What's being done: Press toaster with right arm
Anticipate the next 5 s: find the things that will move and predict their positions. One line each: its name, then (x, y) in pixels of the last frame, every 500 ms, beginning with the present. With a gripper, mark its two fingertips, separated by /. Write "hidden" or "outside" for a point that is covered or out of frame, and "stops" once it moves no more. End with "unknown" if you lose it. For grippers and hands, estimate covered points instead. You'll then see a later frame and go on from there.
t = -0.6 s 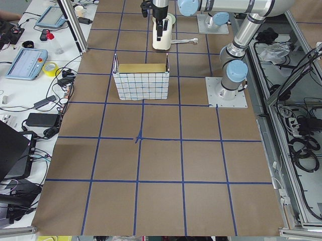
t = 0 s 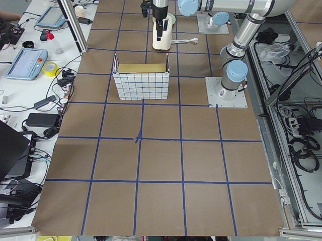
right gripper: outside outside outside outside outside outside (163, 16)/(163, 16) (163, 19)/(163, 19) (163, 23)/(163, 23) (163, 25)/(163, 25) (163, 27)/(163, 27)

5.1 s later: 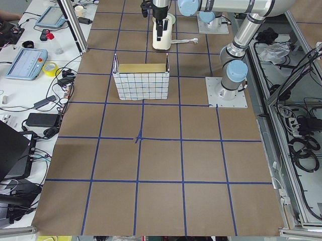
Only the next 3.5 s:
right gripper: (163, 28)/(163, 28) (163, 23)/(163, 23) (163, 18)/(163, 18) outside outside outside outside outside

